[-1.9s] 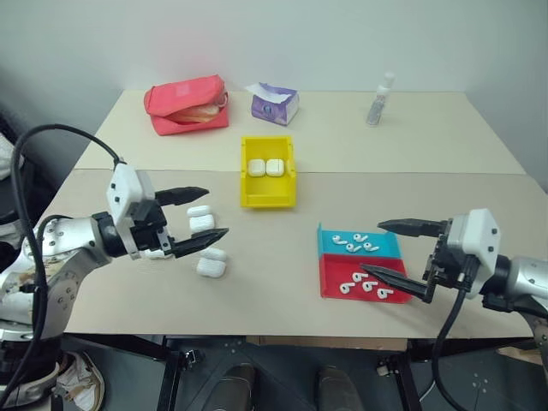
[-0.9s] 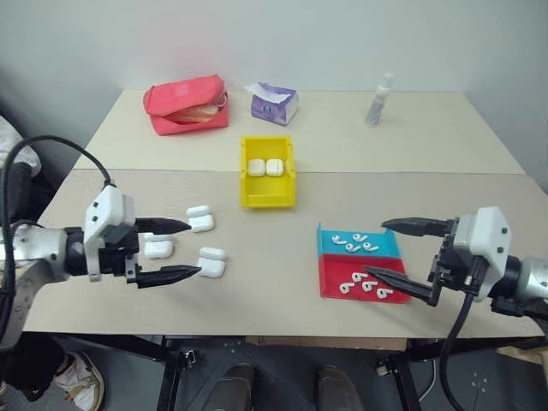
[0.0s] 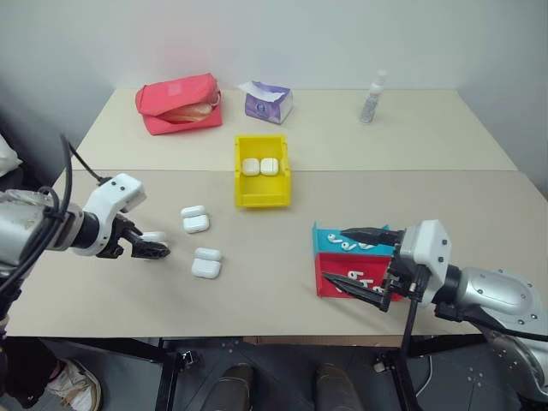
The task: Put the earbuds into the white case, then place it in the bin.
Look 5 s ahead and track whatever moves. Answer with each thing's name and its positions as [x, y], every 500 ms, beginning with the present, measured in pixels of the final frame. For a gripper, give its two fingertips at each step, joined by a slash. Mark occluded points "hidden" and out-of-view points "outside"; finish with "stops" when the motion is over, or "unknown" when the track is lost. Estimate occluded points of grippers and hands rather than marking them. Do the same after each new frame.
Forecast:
white earbud charging case: [153, 245] [153, 245] [152, 245] [157, 244] [160, 243] [161, 242] [162, 242] [161, 241] [159, 239] [157, 236] [177, 152]
left gripper: [144, 235]/[170, 252] [144, 242]/[162, 258] [155, 235]/[167, 253] [169, 240]/[177, 258] [176, 236]/[182, 253] [177, 228]/[183, 246] [179, 229]/[185, 247] [178, 229]/[183, 247] [173, 229]/[180, 245] [168, 229]/[176, 244] [179, 154]/[200, 160]
right gripper: [340, 232]/[321, 273] [331, 231]/[313, 272] [333, 226]/[314, 267] [342, 224]/[325, 263] [346, 222]/[328, 260] [347, 222]/[330, 261] [348, 222]/[329, 261] [349, 223]/[329, 263] [351, 224]/[330, 264] [353, 224]/[331, 265] [356, 220]/[334, 259]

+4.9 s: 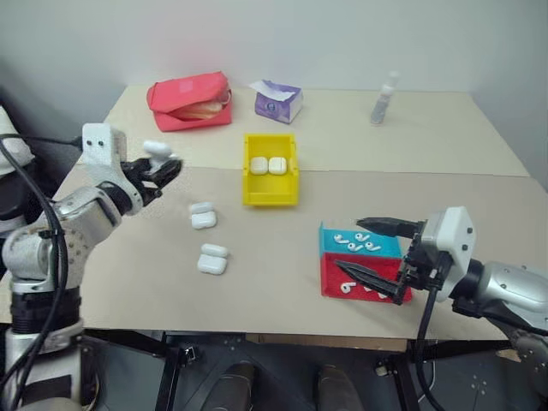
white earbud charging case: [159, 156] [250, 134] [276, 162] [296, 184] [296, 187] [296, 187] [297, 187] [299, 184] [301, 182] [307, 177] [308, 177]
white earbud: [369, 286] [368, 285] [366, 284] [364, 283] [364, 283] [364, 284] [363, 275] [361, 229] [360, 184] [347, 149] [328, 155]
left gripper: [163, 160]/[182, 162] [247, 132]/[271, 154] [271, 157]/[294, 186] [291, 178]/[314, 212] [291, 182]/[314, 215] [291, 183]/[314, 216] [292, 183]/[314, 216] [294, 179]/[315, 213] [296, 175]/[316, 210] [303, 171]/[322, 205] [304, 172]/[323, 205]
right gripper: [355, 222]/[334, 261] [360, 213]/[336, 251] [366, 239]/[352, 270] [369, 263]/[364, 288] [369, 275]/[362, 295] [367, 281]/[361, 298] [364, 274]/[359, 288] [362, 226]/[355, 239] [359, 178]/[352, 190] [346, 143]/[337, 154] [326, 148]/[317, 159]

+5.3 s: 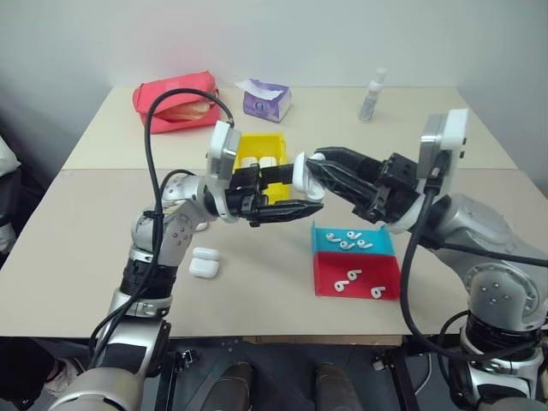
white earbud charging case: [309, 177] [307, 176] [303, 177] [297, 181] [293, 184] [292, 185] [292, 185] [294, 183] [297, 181] [304, 175] [306, 167]
white earbud: [316, 159] [314, 167] [309, 169] [302, 173] [297, 176] [296, 177] [296, 177] [298, 174] [301, 171] [309, 166] [311, 159]
white earbud: [364, 244] [364, 244] [361, 244] [360, 243] [360, 243] [359, 243] [358, 244] [358, 236] [357, 211] [343, 143] [311, 174]
left gripper: [305, 172]/[324, 205] [304, 171]/[323, 204] [299, 172]/[320, 205] [293, 176]/[315, 208] [288, 180]/[311, 211] [287, 181]/[310, 211] [287, 182]/[310, 212] [289, 179]/[311, 210] [292, 176]/[314, 207] [300, 171]/[321, 201] [303, 165]/[325, 195]
right gripper: [314, 152]/[306, 162] [340, 132]/[318, 160] [356, 166]/[346, 193] [357, 208]/[358, 229] [355, 227]/[360, 242] [353, 234]/[360, 246] [351, 238]/[357, 248] [355, 229]/[358, 240] [357, 201]/[358, 211] [347, 123]/[341, 133] [314, 157]/[309, 168]

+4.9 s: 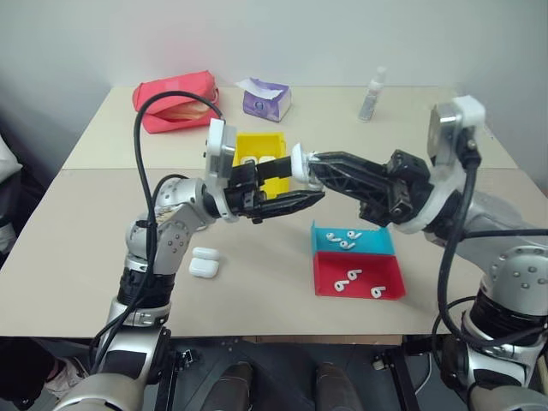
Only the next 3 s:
white earbud charging case: [307, 167] [305, 167] [307, 179] [323, 192] [317, 187] [277, 143] [265, 169]
white earbud: [312, 158] [311, 159] [313, 171] [327, 184] hidden hidden hidden
white earbud: [311, 174] [312, 174] [314, 187] [329, 199] hidden hidden hidden
left gripper: [303, 164]/[325, 194] [301, 165]/[322, 195] [303, 175]/[323, 205] [319, 184]/[335, 214] [311, 176]/[327, 202] [272, 143]/[289, 152] [258, 139]/[287, 150]
right gripper: [313, 155]/[308, 164] [318, 166]/[310, 180] [328, 169]/[324, 176] [303, 151]/[302, 155] [312, 185]/[311, 189] [337, 191]/[336, 194] [344, 197]/[344, 199]

